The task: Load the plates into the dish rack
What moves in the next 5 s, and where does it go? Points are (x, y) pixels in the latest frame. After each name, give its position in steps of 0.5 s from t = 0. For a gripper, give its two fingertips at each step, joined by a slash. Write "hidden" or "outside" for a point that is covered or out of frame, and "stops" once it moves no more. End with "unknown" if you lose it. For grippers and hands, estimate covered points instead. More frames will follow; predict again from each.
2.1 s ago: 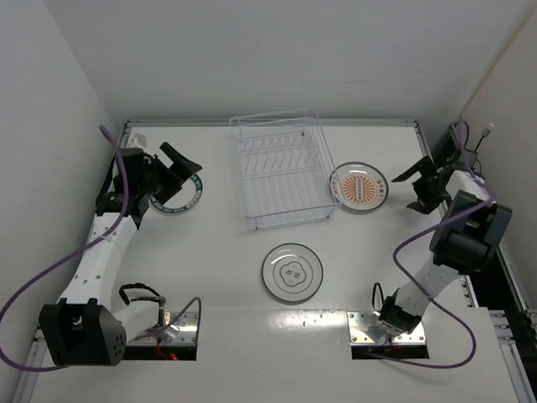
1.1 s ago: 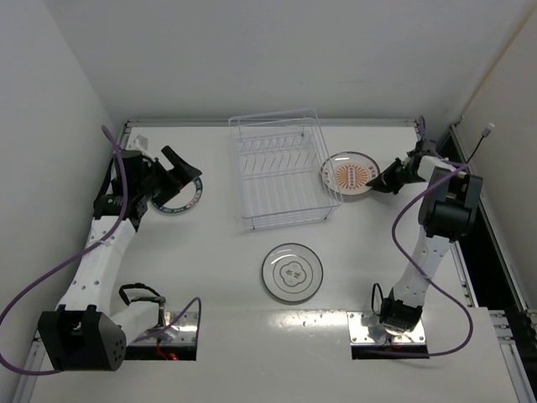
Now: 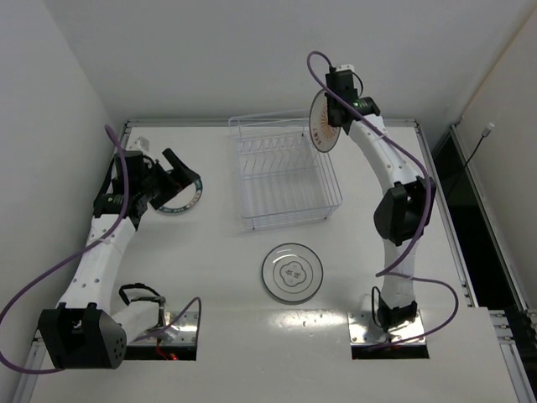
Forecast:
orange sunburst plate: (325, 121) (309, 134) (309, 139) stops
white plate with thin dark rim: (292, 272) (292, 272) (292, 272) (292, 272) (292, 272) (298, 258) (319, 199) (326, 121) (308, 119) (305, 121) (306, 125)
robot's left gripper: (178, 191)/(199, 175) (170, 186)/(194, 171) (161, 204)/(186, 188) (162, 197)/(186, 180) (159, 180)/(187, 167) (151, 183)/(181, 170) (143, 178)/(174, 164) (137, 158)/(171, 144) (135, 157)/(170, 146) (143, 189)/(176, 180) (150, 197)/(181, 185)
robot's right gripper: (340, 117)/(340, 117) (316, 132)/(320, 131) (332, 134)/(351, 136) (338, 228)/(351, 242) (313, 279)/(323, 294) (313, 276)/(313, 276) (345, 196)/(345, 196) (339, 124)/(339, 124) (320, 124)/(320, 124) (315, 127)/(315, 127) (316, 130)/(316, 130)

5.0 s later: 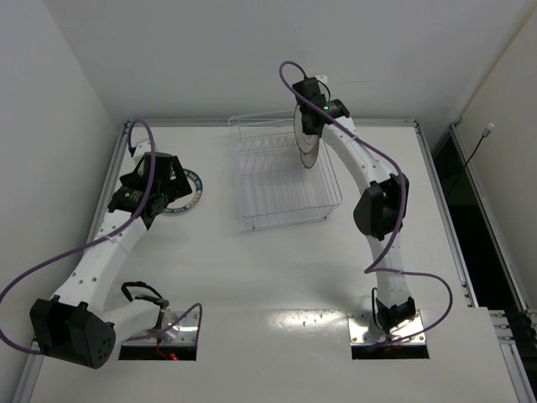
white plate with thin dark rim: (306, 124) (306, 130) (304, 135) stops
plate with green lettered rim: (176, 191) (176, 191) (176, 191) (176, 191) (178, 186) (199, 161) (238, 118) (270, 121) (297, 109) (293, 140) (296, 141)
robot's left gripper: (150, 197)/(181, 185) (151, 196)/(182, 185) (152, 203)/(181, 191) (154, 226)/(167, 202) (169, 206)/(170, 200) (156, 163)/(156, 163) (202, 122)/(202, 122) (224, 138)/(230, 120) (180, 145)/(197, 124) (174, 148)/(194, 128) (169, 151)/(192, 133)
robot's right gripper: (316, 129)/(316, 129) (310, 134)/(314, 134) (291, 154)/(303, 152) (285, 111)/(303, 108) (301, 130)/(318, 129) (298, 127)/(313, 128) (275, 127)/(280, 138) (276, 124)/(277, 124) (301, 111)/(303, 111) (297, 144)/(304, 143) (291, 118)/(321, 117)

